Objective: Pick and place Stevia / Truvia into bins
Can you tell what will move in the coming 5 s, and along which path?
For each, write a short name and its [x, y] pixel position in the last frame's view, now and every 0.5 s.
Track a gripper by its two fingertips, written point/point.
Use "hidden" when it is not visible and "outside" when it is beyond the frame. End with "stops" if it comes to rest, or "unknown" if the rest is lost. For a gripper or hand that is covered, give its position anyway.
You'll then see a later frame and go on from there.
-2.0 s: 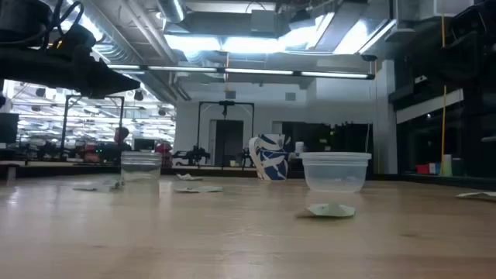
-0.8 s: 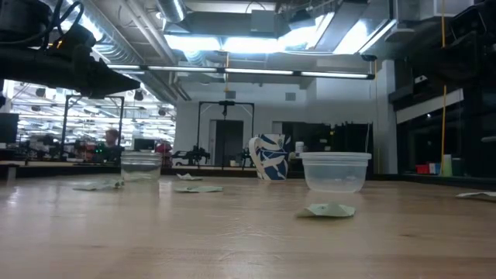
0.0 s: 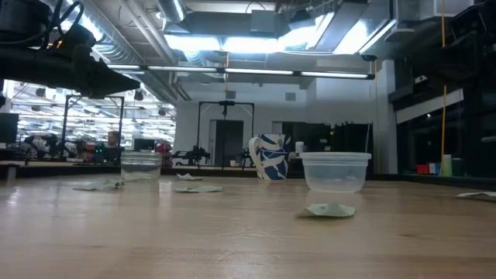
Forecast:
robot's right gripper: [407, 60]/[407, 60] [407, 60]/[407, 60] [407, 60]/[407, 60] [407, 60]/[407, 60] [407, 60]/[407, 60] [407, 60]/[407, 60] [407, 60]/[407, 60] [407, 60]/[407, 60] [407, 57]/[407, 57] [399, 49]/[398, 49] [384, 55]/[384, 55]

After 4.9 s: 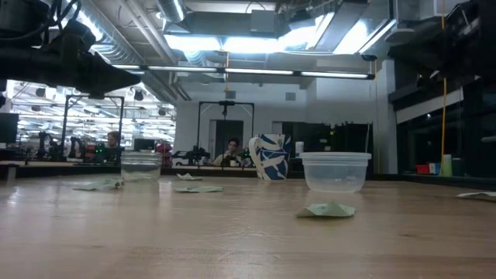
robot's left gripper: [139, 81]/[139, 80] [141, 78]/[141, 78] [158, 85]/[158, 85] [173, 97]/[173, 97] [177, 93]/[177, 93] [178, 90]/[178, 90] [178, 89]/[178, 89] [179, 85]/[179, 85] stops
robot's right gripper: [386, 52]/[386, 52] [374, 79]/[374, 80] [367, 101]/[367, 102] [363, 97]/[363, 97] [353, 95]/[353, 95] [350, 116]/[350, 117] [351, 131]/[351, 131] [345, 135]/[346, 135] [346, 151]/[354, 151] [345, 162]/[359, 163] [344, 177]/[357, 177]

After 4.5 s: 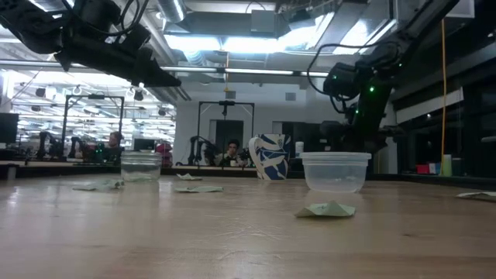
green sweetener packet: [338, 181] [338, 181] [338, 181] [338, 181] [338, 180] [336, 175] [328, 150] [322, 123] [327, 102] [325, 90] [321, 75]
robot's left gripper: [179, 83]/[179, 83] [179, 83]/[179, 83] [179, 83]/[179, 83] [179, 83]/[179, 83] [179, 83]/[179, 83] [179, 83]/[179, 83] [179, 83]/[180, 83] [179, 83]/[180, 83] [180, 83]/[180, 83] [183, 74]/[183, 74] [185, 69]/[185, 69]
robot's right gripper: [345, 162]/[359, 163] [344, 177]/[357, 177] [346, 181]/[360, 181] [346, 180]/[360, 180] [349, 181]/[357, 180] [352, 181]/[353, 181] [336, 165]/[336, 165] [331, 121]/[331, 121] [332, 108]/[332, 108] [331, 101]/[331, 101] [326, 76]/[326, 76]

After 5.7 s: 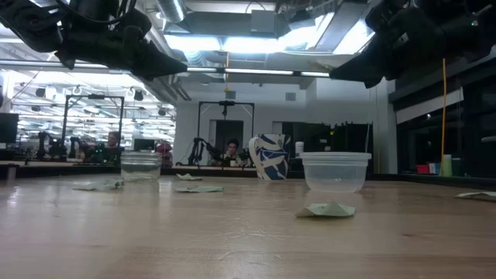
green sweetener packet: [320, 68] [324, 83] [330, 115] [330, 143] [331, 163] [331, 168] [335, 181] stops
robot's left gripper: [186, 68]/[186, 68] [186, 69]/[186, 69] [186, 68]/[186, 68] [186, 68]/[186, 68] [186, 69]/[186, 68] [184, 73]/[184, 72] [184, 73]/[184, 73] [184, 73]/[184, 73] [184, 76]/[184, 76] [182, 82]/[183, 82] [180, 89]/[182, 86]
robot's right gripper: [328, 76]/[328, 76] [333, 91]/[333, 91] [340, 111]/[340, 111] [342, 146]/[342, 146] [337, 160]/[336, 160] [338, 161]/[337, 160] [340, 140]/[338, 140] [319, 116]/[318, 115] [308, 94]/[308, 94] [306, 104]/[306, 104] [298, 110]/[298, 110]

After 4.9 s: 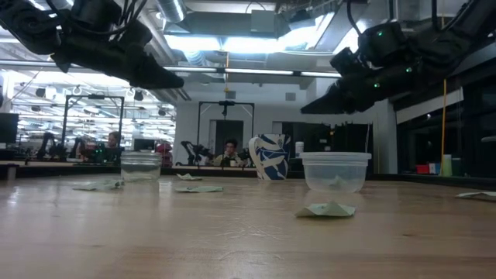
green sweetener packet: [188, 177] [188, 177] [188, 177] [188, 177] [188, 177] [188, 177] [188, 177] [186, 177] [184, 177] [189, 163] [192, 124]
robot's left gripper: [182, 85]/[182, 83] [179, 102]/[184, 98] [176, 125]/[183, 120] [171, 150]/[180, 146] [175, 164]/[184, 160] [177, 177]/[186, 173] [176, 179]/[185, 177] [177, 180]/[183, 178] [179, 180]/[179, 179] [188, 154]/[188, 154] [189, 111]/[189, 111]

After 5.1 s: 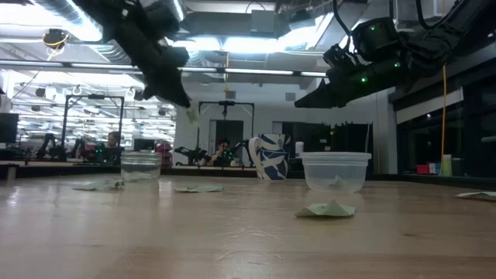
green sweetener packet: [192, 115] [176, 98] [160, 82] [145, 102] [144, 122] [142, 136] [141, 147] [138, 160] [137, 162] [138, 165] [140, 169]
robot's left gripper: [187, 105]/[187, 105] [178, 87]/[178, 87] [153, 67]/[153, 67] [142, 90]/[142, 90] [142, 112]/[142, 112] [141, 117]/[141, 117] [139, 133]/[139, 133] [139, 144]/[139, 144] [138, 146]/[138, 146] [138, 147]/[138, 146] [147, 134]/[147, 134]

